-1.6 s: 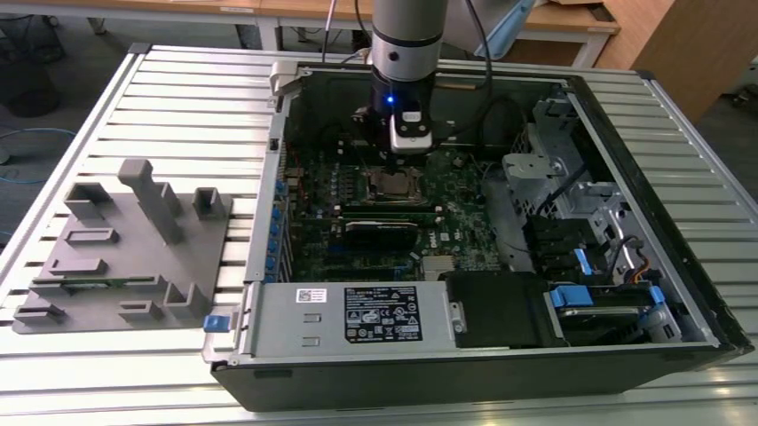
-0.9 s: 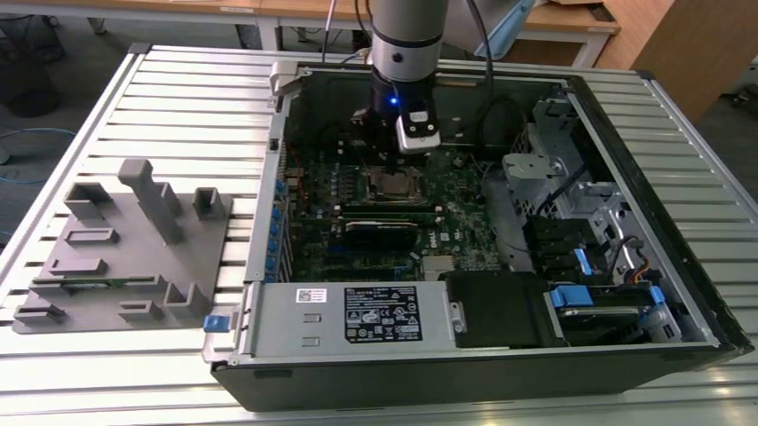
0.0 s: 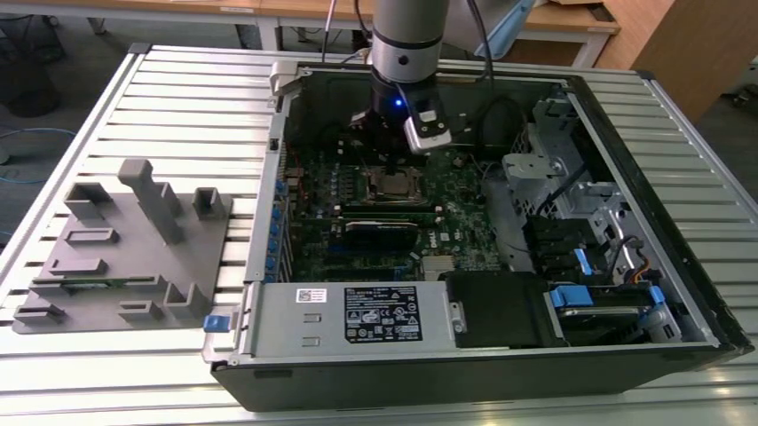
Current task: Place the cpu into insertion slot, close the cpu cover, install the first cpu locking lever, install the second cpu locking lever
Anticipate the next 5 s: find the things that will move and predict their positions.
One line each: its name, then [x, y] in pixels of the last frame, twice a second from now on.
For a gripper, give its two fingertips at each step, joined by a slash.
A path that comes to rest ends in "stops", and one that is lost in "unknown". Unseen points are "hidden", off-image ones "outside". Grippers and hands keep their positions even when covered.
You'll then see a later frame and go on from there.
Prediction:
gripper: [392, 181]/[392, 181] [392, 181]/[391, 181] [391, 181]/[391, 181] [391, 181]/[390, 181] [390, 181]/[390, 181] [389, 182]/[388, 182] [387, 185]/[386, 185] [384, 186]/[384, 186] stops

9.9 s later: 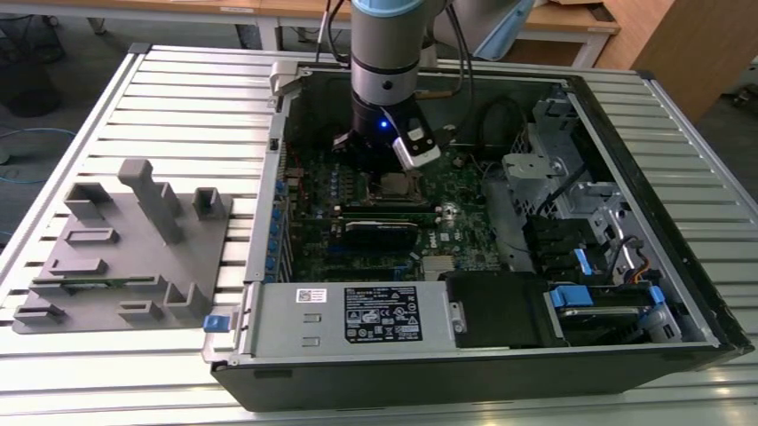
gripper: [376, 196]/[376, 196] [376, 196]/[376, 196] [376, 194]/[376, 194] [377, 191]/[376, 191] [377, 187]/[377, 187] [377, 185]/[377, 185] [377, 186]/[377, 186] [381, 186]/[381, 186] [390, 186]/[389, 186] [395, 186]/[395, 186] [396, 186]/[396, 186]

